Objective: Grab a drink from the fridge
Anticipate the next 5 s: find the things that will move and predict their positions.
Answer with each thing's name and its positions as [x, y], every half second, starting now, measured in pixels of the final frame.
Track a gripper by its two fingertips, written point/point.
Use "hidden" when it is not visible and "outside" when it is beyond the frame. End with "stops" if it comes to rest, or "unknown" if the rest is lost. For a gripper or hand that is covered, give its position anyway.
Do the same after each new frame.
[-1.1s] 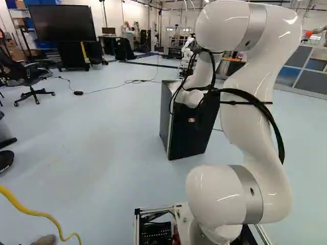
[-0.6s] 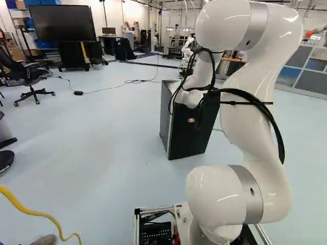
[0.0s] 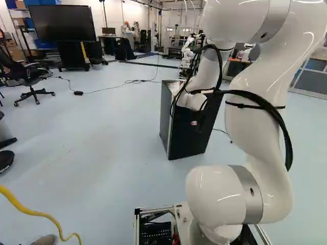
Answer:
robot's right gripper: [182, 106]/[200, 107] [182, 100]/[201, 101] [177, 92]/[196, 92] [173, 88]/[191, 88] [173, 85]/[190, 86] [173, 83]/[190, 84] [177, 83]/[186, 83] [179, 80]/[185, 80] [179, 75]/[186, 76] stops

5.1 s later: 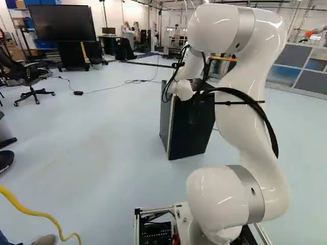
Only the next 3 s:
red drink can: hidden hidden hidden hidden [179, 102] [181, 107] [181, 112]
robot's right gripper: [179, 74]/[185, 74] [178, 76]/[185, 76] [177, 81]/[184, 81] [176, 89]/[184, 89] [176, 99]/[184, 99] [175, 106]/[183, 106] [175, 109]/[183, 109]

